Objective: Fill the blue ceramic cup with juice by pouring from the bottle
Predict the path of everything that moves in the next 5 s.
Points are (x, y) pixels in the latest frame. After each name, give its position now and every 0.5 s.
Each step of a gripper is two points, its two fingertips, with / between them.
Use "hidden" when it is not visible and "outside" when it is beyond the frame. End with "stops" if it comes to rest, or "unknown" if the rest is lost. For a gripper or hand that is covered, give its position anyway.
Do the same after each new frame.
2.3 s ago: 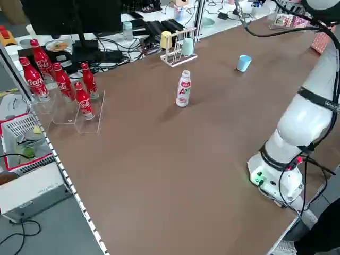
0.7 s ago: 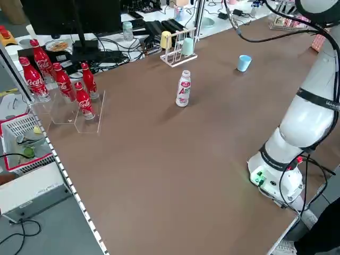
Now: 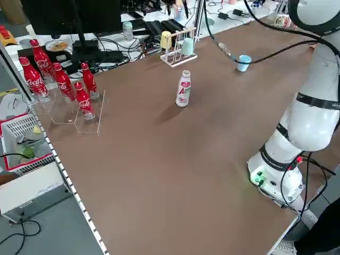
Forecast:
white juice bottle with pink label: (184, 89) (184, 89) (184, 89) (184, 89) (184, 89) (184, 89) (184, 89) (184, 89) (184, 89) (185, 83) (186, 76)
left gripper: (169, 15)/(188, 18) (164, 32)/(181, 39) (158, 49)/(174, 60) (152, 66)/(168, 82) (159, 74)/(174, 88) (165, 79)/(179, 92) (170, 82)/(184, 95) (175, 84)/(188, 96) (181, 86)/(192, 94) (182, 81)/(192, 89) (182, 75)/(191, 82)
right gripper: outside outside outside (255, 31)/(267, 38) (252, 40)/(264, 47) (250, 45)/(261, 53) (248, 48)/(259, 56) (246, 50)/(258, 59) (245, 52)/(257, 60) (244, 53)/(255, 62) (242, 55)/(254, 64)

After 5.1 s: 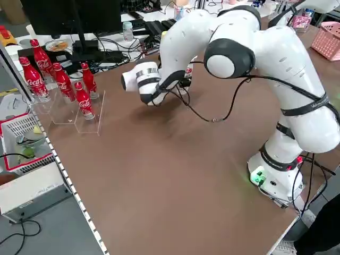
white juice bottle with pink label: (186, 75) (193, 67) (199, 59) (205, 52) (212, 49) (217, 51) (222, 53) (225, 53) (228, 53) stops
left gripper: (182, 73)/(191, 81) (188, 65)/(198, 72) (194, 57)/(205, 64) (201, 50)/(212, 57) (209, 46)/(219, 53) (214, 48)/(223, 54) (218, 49)/(228, 56) (222, 49)/(231, 56) (225, 49)/(234, 56) stops

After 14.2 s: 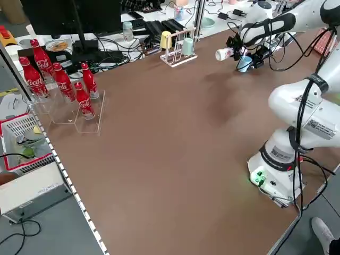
white juice bottle with pink label: (230, 53) (231, 55) (231, 56) (227, 53) (221, 48) (214, 48) (206, 55) (199, 62) (191, 69) (184, 77) (176, 84)
left gripper: (229, 46)/(236, 57) (229, 48)/(237, 59) (229, 50)/(237, 60) (224, 47)/(233, 56) (217, 42)/(228, 51) (210, 43)/(221, 51) (202, 51)/(212, 59) (194, 59)/(204, 67) (187, 67)/(197, 74) (180, 74)/(190, 82) (173, 81)/(184, 89)
right gripper: (241, 60)/(250, 68) (241, 60)/(250, 68) (241, 60)/(250, 68) (241, 60)/(250, 68) (241, 60)/(250, 68) (241, 59)/(250, 68) (241, 58)/(251, 68) (241, 57)/(252, 68) (242, 52)/(254, 62) (246, 44)/(258, 53) (249, 36)/(261, 44)

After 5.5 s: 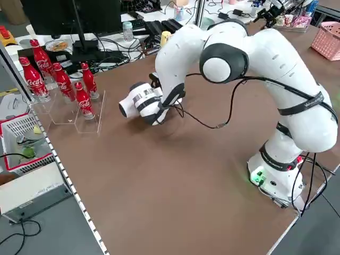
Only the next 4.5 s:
left gripper: (172, 83)/(185, 94) (170, 82)/(184, 93) (168, 80)/(183, 92) (166, 78)/(182, 92) (162, 79)/(178, 94) (155, 72)/(170, 86) (160, 55)/(177, 65) (169, 35)/(186, 41) (177, 16)/(196, 18) outside

